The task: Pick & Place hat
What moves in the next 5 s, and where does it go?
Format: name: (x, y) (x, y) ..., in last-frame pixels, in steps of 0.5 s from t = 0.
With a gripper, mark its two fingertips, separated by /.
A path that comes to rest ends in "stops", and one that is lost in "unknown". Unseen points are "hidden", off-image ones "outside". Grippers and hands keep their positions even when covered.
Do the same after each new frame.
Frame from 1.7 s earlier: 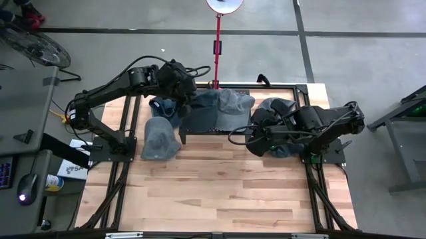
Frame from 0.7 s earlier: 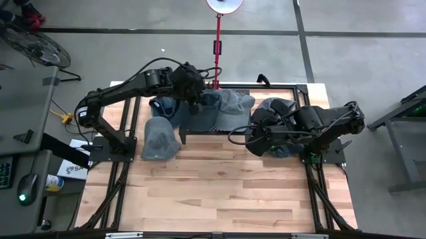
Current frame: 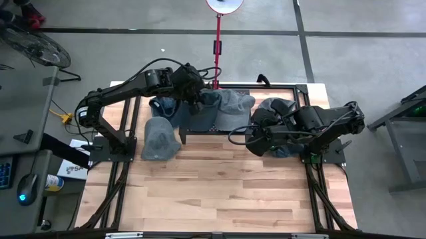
light grey cap: (160, 139) (160, 139) (160, 139) (160, 139) (160, 139) (160, 139) (160, 139) (160, 139) (160, 138) (162, 147) (194, 165)
robot's left gripper: (200, 92)/(201, 95) (199, 89)/(204, 99) (193, 77)/(199, 90) (170, 85)/(176, 97) (153, 117)/(158, 127) (146, 146)/(148, 158) (147, 151)/(147, 163) (148, 149)/(149, 161) (148, 150)/(150, 156) (155, 164)/(155, 164) (183, 157)/(183, 157)
robot's right gripper: (250, 126)/(255, 119) (251, 125)/(255, 119) (253, 125)/(258, 119) (261, 134)/(267, 130) (266, 133)/(272, 129) (267, 130)/(272, 126) (266, 130)/(272, 126) (266, 130)/(271, 126) (266, 130)/(271, 126) (266, 131)/(271, 126) (262, 131)/(267, 127)

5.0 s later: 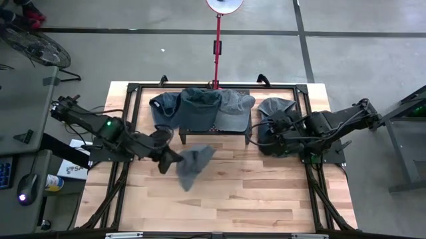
light grey cap: (194, 165) (209, 146) (222, 127) (231, 118) (233, 117) (231, 129) (237, 148) (249, 172) (251, 176) (250, 172) (248, 165)
robot's left gripper: (183, 157)/(183, 157) (203, 140)/(203, 140) (218, 122)/(218, 122) (227, 117)/(227, 117) (228, 115)/(228, 115) (229, 123)/(229, 125) (223, 123)/(220, 139) (225, 127)/(222, 142) (230, 138)/(224, 152) (232, 145)/(224, 158) (231, 148)/(223, 160)
robot's right gripper: (262, 131)/(267, 127) (238, 135)/(241, 128) (236, 136)/(239, 127) (229, 136)/(233, 127) (231, 131)/(234, 126) (236, 125)/(236, 125) (244, 129)/(244, 129) (251, 157)/(251, 157) (254, 163)/(254, 163) (256, 159)/(256, 159) (254, 142)/(254, 142)

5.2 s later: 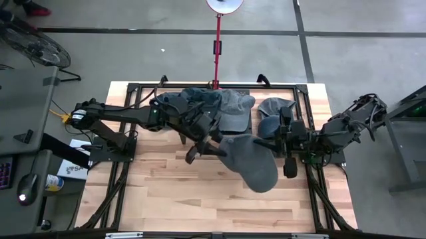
light grey cap: (250, 161) (248, 157) (231, 152) (222, 151) (218, 151) (217, 149) (217, 147) (216, 147) (217, 147) (218, 145) (221, 137)
robot's left gripper: (231, 148)/(226, 155) (229, 148)/(229, 149) (220, 146)/(220, 146) (216, 146)/(216, 146) (214, 145)/(214, 145) (215, 142)/(215, 142) (217, 140)/(217, 140) (217, 140)/(217, 140) (217, 140)/(217, 140) (217, 140)/(217, 141) (207, 133)/(205, 139)
robot's right gripper: (254, 140)/(254, 140) (254, 138)/(254, 137) (252, 143)/(253, 133) (231, 144)/(233, 133) (224, 142)/(226, 132) (227, 141)/(227, 130) (226, 135)/(226, 125) (224, 138)/(223, 128) (223, 134)/(222, 130) (222, 133)/(222, 132) (229, 128)/(229, 127)

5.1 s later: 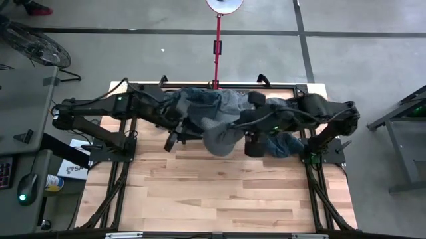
light grey cap: (222, 135) (233, 122) (234, 117) (234, 114) (233, 111) (234, 110) stops
robot's left gripper: (204, 131)/(202, 138) (196, 123)/(195, 130) (195, 121)/(195, 128) (196, 120)/(195, 126) (196, 120)/(196, 126) (196, 120)/(196, 126) (196, 120)/(195, 126) (196, 120)/(196, 126) (196, 117)/(196, 123) stops
robot's right gripper: (232, 126)/(233, 125) (244, 112)/(244, 111) (244, 104)/(244, 103) (243, 98)/(243, 97) (241, 96)/(241, 95) (239, 95)/(239, 94) (239, 92)/(239, 91) (236, 86)/(236, 85) (231, 87)/(231, 86) (232, 89)/(232, 87) (232, 89)/(234, 83)

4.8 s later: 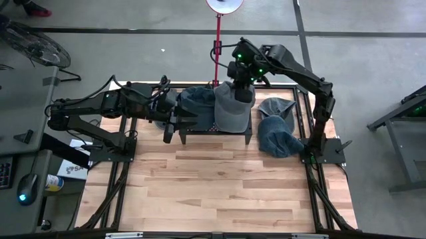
blue denim cap: (278, 138) (278, 138) (278, 138) (278, 138) (278, 138) (278, 138) (278, 138) (276, 143) (269, 158) (256, 172) (239, 167)
robot's left gripper: (197, 116)/(197, 122) (197, 116)/(197, 122) (188, 110)/(189, 116) (172, 103)/(175, 109) (173, 107)/(175, 112) (173, 109)/(176, 115) (174, 110)/(176, 116) (174, 110)/(176, 116) (175, 111)/(177, 117) (179, 116)/(180, 122) (187, 117)/(186, 124)
robot's right gripper: (232, 89)/(232, 85) (235, 87)/(238, 79) (251, 79)/(256, 71) (263, 99)/(268, 91) (273, 144)/(279, 138) (270, 161)/(278, 156) (273, 154)/(281, 149) (276, 159)/(282, 155) (271, 173)/(271, 173) (255, 183)/(255, 183) (243, 167)/(244, 167)

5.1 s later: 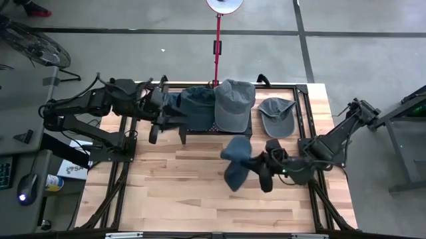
blue denim cap: (237, 162) (234, 136) (233, 129) (234, 125) (234, 124) (234, 123) (231, 125) (226, 132) (222, 138) (220, 144) (220, 149)
robot's left gripper: (188, 116)/(187, 123) (195, 119)/(192, 128) (214, 127)/(213, 136) (225, 118)/(226, 127) (225, 114)/(227, 123) (226, 113)/(229, 121) (225, 114)/(225, 115) (225, 115)/(225, 115) (219, 120)/(219, 120) (212, 138)/(212, 138) (212, 138)/(212, 138)
robot's right gripper: (241, 163)/(241, 163) (240, 134)/(240, 134) (244, 121)/(244, 121) (243, 116)/(243, 116) (243, 117)/(243, 117) (240, 116)/(240, 116) (240, 116)/(240, 116) (239, 121)/(241, 116) (247, 123)/(253, 108) (248, 135)/(251, 120) (241, 143)/(241, 128)

